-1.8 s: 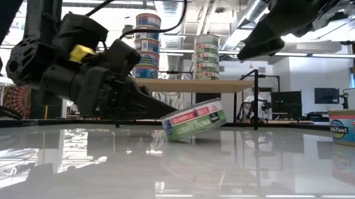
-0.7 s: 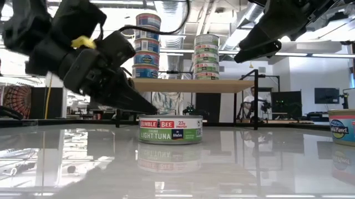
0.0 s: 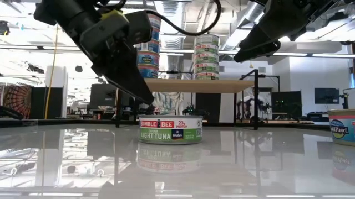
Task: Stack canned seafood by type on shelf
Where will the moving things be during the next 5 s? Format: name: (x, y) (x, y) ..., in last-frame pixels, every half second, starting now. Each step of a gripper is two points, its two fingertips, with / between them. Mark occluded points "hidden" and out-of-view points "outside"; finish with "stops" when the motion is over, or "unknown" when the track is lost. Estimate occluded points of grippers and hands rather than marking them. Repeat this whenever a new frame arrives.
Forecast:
green Bumble Bee tuna can: (170, 129) (171, 128) (173, 118) (164, 110) (157, 110) (155, 111) (158, 111) (169, 85) (194, 28) (212, 8) (212, 12)
robot's left gripper: (152, 101)/(152, 100) (150, 101)/(150, 101) (154, 121)/(155, 120) (147, 128)/(148, 128) (140, 109)/(140, 109) (119, 72)/(119, 72) (101, 65)/(100, 63) (103, 65)/(100, 61) (109, 55)/(104, 55) (110, 52)/(99, 55) (128, 65)/(123, 66)
robot's right gripper: (240, 50)/(234, 60) (238, 46)/(232, 57) (239, 44)/(232, 56) (231, 58)/(223, 69) (203, 89)/(202, 93) (158, 79)/(169, 84) (155, 102)/(166, 106) (162, 103)/(167, 106) (196, 18)/(198, 29) outside/(215, 5) (212, 11)/(213, 20)

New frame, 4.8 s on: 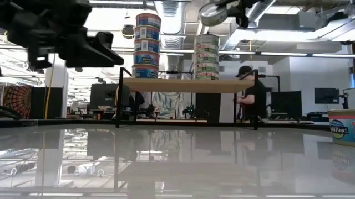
green Bumble Bee tuna can: (213, 14) (209, 10) (209, 17) (209, 27) (209, 30) (211, 31) (210, 31) (208, 30) stops
robot's left gripper: (121, 61)/(113, 63) (130, 62)/(125, 64) (130, 61)/(125, 63) (130, 61)/(125, 63) (130, 63)/(125, 64) (130, 62)/(125, 63) (131, 58)/(126, 59) (132, 56)/(127, 57) (131, 56)/(127, 56) (132, 56)/(127, 56) (131, 61)/(128, 59)
robot's right gripper: (215, 4)/(216, 14) (210, 5)/(211, 14) (212, 11)/(213, 20) (210, 21)/(211, 30) (211, 22)/(212, 32) (212, 21)/(214, 37) (209, 27)/(213, 41) (206, 19)/(209, 34) (204, 27)/(208, 40) (208, 19)/(211, 32) (229, 33)/(234, 42)

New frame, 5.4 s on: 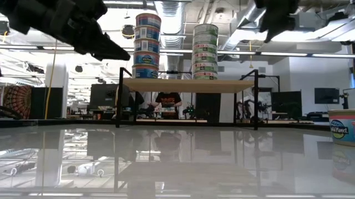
blue Wild Planet can: (353, 128) (353, 128) (353, 128) (322, 127) (284, 127) (251, 119) (227, 112) (216, 112) stops
robot's left gripper: (129, 58)/(127, 56) (127, 52)/(125, 46) (145, 48)/(143, 38) (159, 46)/(158, 38) (154, 28)/(152, 21) (143, 45)/(139, 39) (174, 37)/(172, 35) (180, 56)/(177, 53) (189, 75)/(185, 74) (189, 75)/(182, 73) (188, 74)/(177, 78)
robot's right gripper: (257, 34)/(262, 43) (332, 63)/(322, 72) outside outside (297, 116)/(299, 120) (237, 132)/(238, 133) (234, 138)/(235, 139) (229, 120)/(232, 123) (229, 81)/(232, 93) (224, 76)/(229, 93) (208, 51)/(211, 72)

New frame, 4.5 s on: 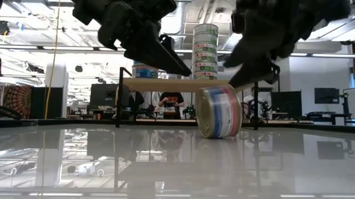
blue Wild Planet can: (219, 111) (216, 111) (213, 111) (211, 112) (210, 112) (210, 112) (208, 111) (198, 105) (189, 99) hidden hidden
robot's left gripper: (189, 75)/(182, 73) (188, 74)/(177, 78) (195, 71)/(182, 76) (209, 71)/(190, 78) (220, 78)/(190, 91) (221, 89)/(185, 105) (217, 93)/(181, 106) (196, 104)/(171, 110) (195, 90)/(175, 97) outside outside
robot's right gripper: (224, 76)/(229, 93) (208, 51)/(211, 72) (271, 61)/(268, 79) outside/(335, 79) outside outside/(348, 75) outside/(342, 72) outside/(336, 67) (353, 44)/(329, 68) (332, 51)/(313, 69) (236, 17)/(231, 32)

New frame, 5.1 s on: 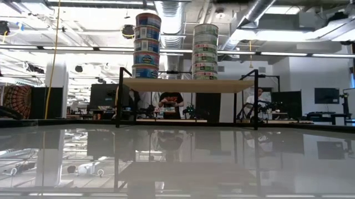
robot's right gripper: outside/(216, 10) outside outside (171, 4)/outside outside outside outside outside (167, 5)/outside (162, 15)/(162, 4) (159, 17)/(159, 6)

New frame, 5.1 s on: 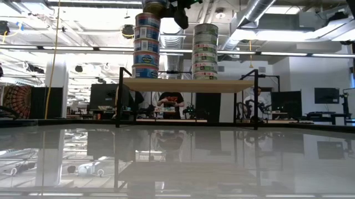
blue Wild Planet can: (155, 7) (156, 1) (155, 4) (152, 5) (151, 5) (150, 5) stops
robot's left gripper: outside outside/(138, 3) outside/(142, 8) outside/(141, 9) outside/(140, 10) outside/(140, 10) outside/(139, 8) (140, 1)/(138, 11) stops
robot's right gripper: (159, 16)/(159, 5) (161, 7)/outside (157, 13)/(157, 2) (154, 12)/(154, 1) (152, 12)/outside (155, 14)/(156, 1) (159, 18)/(159, 2) (164, 18)/outside (163, 13)/outside outside outside

